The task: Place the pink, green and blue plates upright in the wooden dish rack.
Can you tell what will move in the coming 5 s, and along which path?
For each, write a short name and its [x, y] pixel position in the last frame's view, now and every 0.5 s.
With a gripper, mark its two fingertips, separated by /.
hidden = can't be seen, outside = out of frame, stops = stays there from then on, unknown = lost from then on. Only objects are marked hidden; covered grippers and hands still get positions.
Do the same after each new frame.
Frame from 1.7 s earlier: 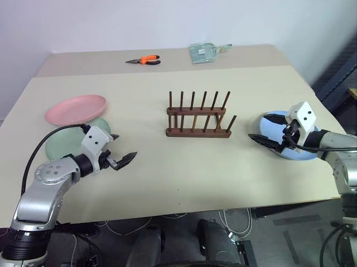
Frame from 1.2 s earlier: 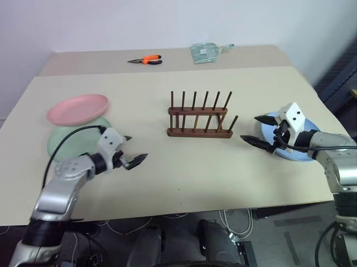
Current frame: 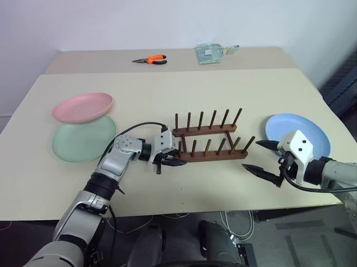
wooden dish rack: [211, 140] [212, 139] [211, 135] [205, 120] stops
pink plate: [79, 109] [79, 109] [79, 109] [79, 109] [79, 109] [79, 109] [80, 108] [112, 79] [161, 55] [208, 45] [249, 34]
left gripper: [187, 163]/[182, 152] [188, 170]/[185, 162] [189, 170]/[186, 164] [184, 146]/[178, 141] [156, 136]/[137, 126] [93, 118]/[88, 121] [70, 110]/[70, 117] [95, 90]/[94, 94] [117, 73]/[108, 74] [127, 67]/[106, 66] [155, 99]/[132, 88]
right gripper: [242, 164]/[255, 142] [239, 165]/[246, 154] [235, 161]/[237, 159] [227, 142]/[231, 136] [214, 155]/[224, 131] [209, 154]/[217, 130] [205, 154]/[213, 130] [203, 133]/[214, 106] [211, 108]/[222, 84] [225, 88]/[233, 76] [241, 62]/[248, 58]

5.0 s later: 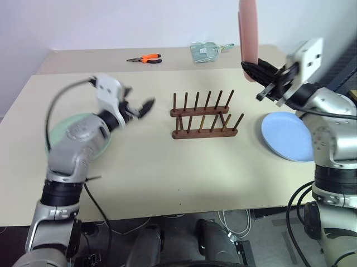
pink plate: [249, 34] [244, 61] [239, 87] [235, 97] stops
green plate: [80, 139] [80, 139] [80, 139] [89, 128] [112, 100] [135, 73] [171, 59] [195, 43] [213, 68] [224, 64] [222, 78]
left gripper: [155, 99]/[132, 88] [149, 107]/[127, 97] [144, 116]/[123, 105] [109, 100]/[88, 98] [106, 81]/[95, 83] [103, 63]/[103, 68] [98, 49]/[86, 52] [72, 37]/[45, 38] [150, 124]/[136, 114] [162, 135]/[150, 124] [165, 136]/[153, 125]
right gripper: [241, 62]/[248, 58] [250, 59]/[263, 53] [259, 56]/[277, 47] [243, 59]/[266, 39] [204, 94]/[218, 67] [165, 130]/[170, 95] [179, 101]/[184, 81] [196, 71]/[202, 67] [210, 69]/[216, 68] [219, 62]/[225, 61] [218, 68]/[227, 66]

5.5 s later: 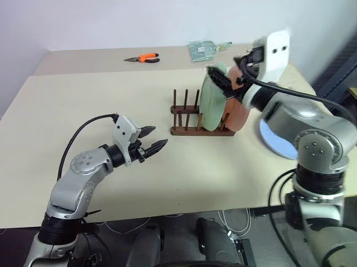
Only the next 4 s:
blue plate: [293, 136] [303, 101] [315, 58] [328, 14] [185, 26] [179, 72] [181, 89] [180, 97] [180, 97]
left gripper: [168, 139]/[156, 127] [171, 142]/[160, 129] [175, 145]/[164, 132] [179, 149]/[168, 135] [159, 138]/[148, 126] [153, 139]/[140, 127] [154, 139]/[142, 127] [153, 139]/[141, 128] [145, 140]/[132, 131]
right gripper: [207, 67]/[233, 57] [241, 45]/[264, 34] [267, 42]/[283, 35] [293, 38]/[301, 36] [186, 9]/[193, 9] [175, 51]/[180, 51] [176, 60]/[184, 58] [199, 55]/[215, 48] [268, 133]/[280, 126]

